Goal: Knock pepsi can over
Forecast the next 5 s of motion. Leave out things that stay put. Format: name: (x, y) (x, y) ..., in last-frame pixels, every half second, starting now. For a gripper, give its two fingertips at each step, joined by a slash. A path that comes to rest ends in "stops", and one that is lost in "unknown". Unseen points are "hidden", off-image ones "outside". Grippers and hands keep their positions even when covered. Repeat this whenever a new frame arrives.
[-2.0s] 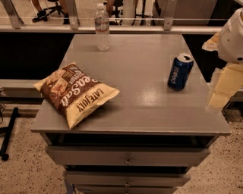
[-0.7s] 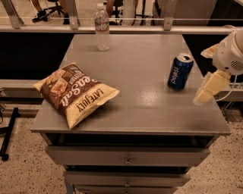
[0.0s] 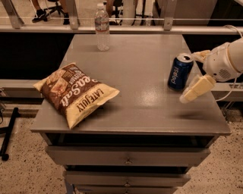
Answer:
blue Pepsi can: (180, 72) (178, 71) (170, 70) (159, 69) (153, 68) (156, 68) (158, 68) stops
white robot gripper with yellow fingers: (182, 100)/(191, 56) (172, 97)/(183, 57) (161, 94)/(173, 56) (147, 88)/(159, 51) (133, 79)/(148, 41) (128, 82)/(142, 45) (129, 83)/(142, 49) (134, 77)/(149, 42) (138, 69)/(152, 34) (151, 68)/(165, 34) (160, 73)/(172, 40)

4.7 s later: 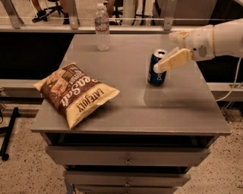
blue Pepsi can: (158, 67) (158, 67) (158, 67) (158, 67) (153, 67) (144, 67) (132, 72) (121, 76) (115, 73) (107, 69) (99, 64)
white robot gripper with yellow fingers: (156, 69)/(169, 35) (162, 75)/(174, 42) (161, 81)/(171, 49) (155, 84)/(166, 53) (143, 79)/(155, 47) (128, 75)/(141, 44) (120, 82)/(132, 53) (118, 88)/(128, 61) (121, 88)/(132, 59) (133, 82)/(142, 50) (144, 77)/(151, 42)

